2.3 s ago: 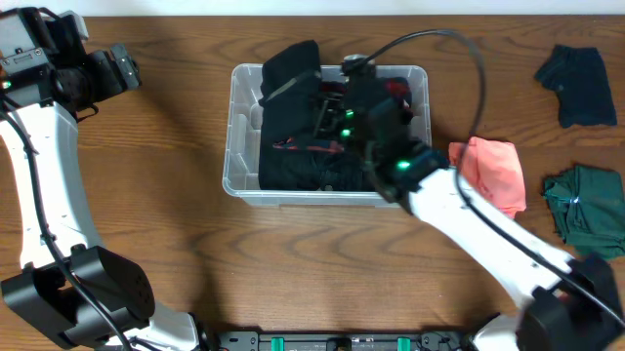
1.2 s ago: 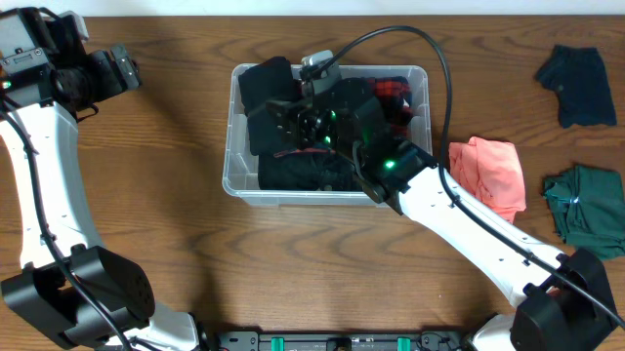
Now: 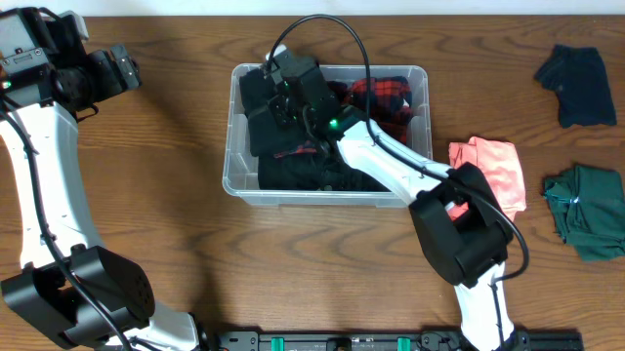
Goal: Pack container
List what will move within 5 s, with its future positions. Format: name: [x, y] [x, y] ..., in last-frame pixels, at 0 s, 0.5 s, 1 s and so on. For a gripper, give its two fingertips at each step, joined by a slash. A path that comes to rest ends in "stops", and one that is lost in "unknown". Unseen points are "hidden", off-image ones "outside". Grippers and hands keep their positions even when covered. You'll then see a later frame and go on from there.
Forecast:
navy folded garment: [579, 86] [579, 86] [579, 86] [579, 86] [579, 86] [578, 86] [577, 86] [573, 82] [571, 82] [520, 49] [389, 70]
robot's right gripper: [276, 87]/[276, 87] [279, 97]/[279, 97] [331, 52]/[382, 37] [510, 55]/[557, 71] [582, 101]/[617, 129] [613, 113]/outside [597, 110]/[616, 130] [588, 110]/[589, 111] [597, 82]/[598, 82] [539, 52]/[539, 52] [395, 79]/[396, 79]

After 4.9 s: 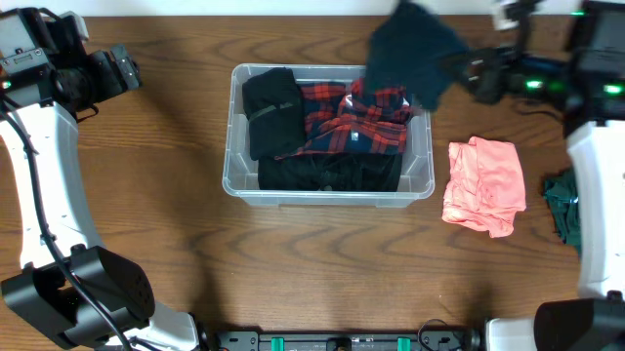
navy folded garment: [412, 56] [297, 127] [290, 144] [302, 155] [307, 157] [310, 157] [304, 160] [296, 166] stops
robot's right gripper: [428, 67]/[428, 67] [329, 126]/[329, 126] [307, 140]/[307, 140] [303, 151]/[315, 137] [329, 135]/[332, 133] [345, 142]/[345, 142] [324, 146]/[324, 146] [277, 151]/[277, 151] [285, 138]/[304, 124] [425, 113]/[460, 115] [533, 146]/[569, 166]

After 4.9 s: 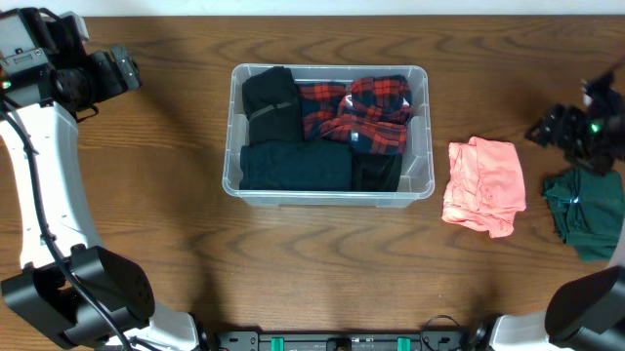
pink garment: [484, 186] [484, 186] [484, 186] [481, 187] [484, 175] [473, 133] [420, 79] [376, 54] [348, 74] [319, 93] [324, 103]
robot's right gripper: [529, 136]/[565, 155] [524, 154]/[558, 168] [505, 164]/[533, 175] [494, 169]/[510, 177] [495, 174]/[496, 175] [499, 99]/[500, 99] [455, 41]/[456, 42] [359, 31]/[360, 31] [314, 40]/[314, 40] [317, 70]/[318, 70] [347, 82]/[350, 83]

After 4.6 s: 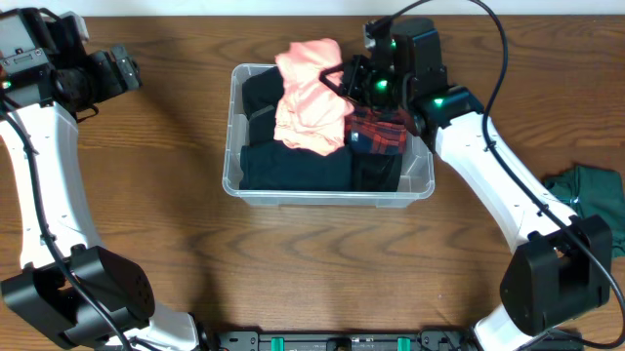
pink garment: [313, 97] [327, 105] [331, 107] stops
robot's right gripper: [326, 75]/[327, 76] [342, 84]/[355, 88] [355, 58]/[375, 57] [333, 92]/[333, 92] [331, 109]/[331, 109] [332, 81]/[370, 72] [505, 101]/[556, 125] outside [623, 199]/outside outside outside

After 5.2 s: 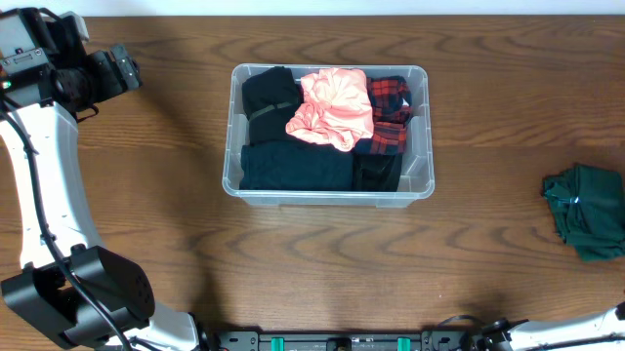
green folded garment: [588, 211] [560, 194] [530, 166] [497, 121] [465, 75] [431, 97] [396, 120] [385, 130] [395, 139] stops
robot's right gripper: outside [597, 203]/[605, 222] [563, 189]/[564, 191] [555, 123]/[556, 124] [492, 84]/[494, 84] [415, 98]/[416, 99] [404, 129]/[405, 130] [379, 108]/[408, 127] [394, 124]/[404, 123] [401, 135]/[401, 135] [393, 147]/[393, 147]

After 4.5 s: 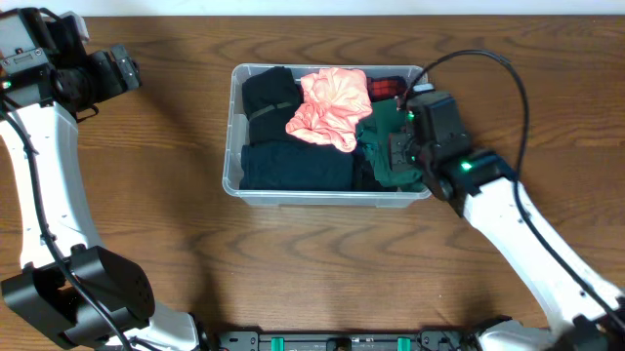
robot's left gripper: [88, 84]/[136, 67] [88, 84]/[136, 67] [88, 84]/[136, 67] [88, 84]/[136, 67] [88, 84]/[136, 67] [79, 66]/[128, 49] [78, 64]/[126, 45] [87, 78]/[135, 59] [98, 63]/[174, 77] [148, 136]/[211, 146] [181, 174]/[235, 185]
robot's right gripper: [401, 135]/[401, 135] [393, 147]/[393, 147] [395, 149]/[396, 149] [417, 112]/[443, 110] [514, 97]/[569, 118] [573, 105]/[623, 139] stops

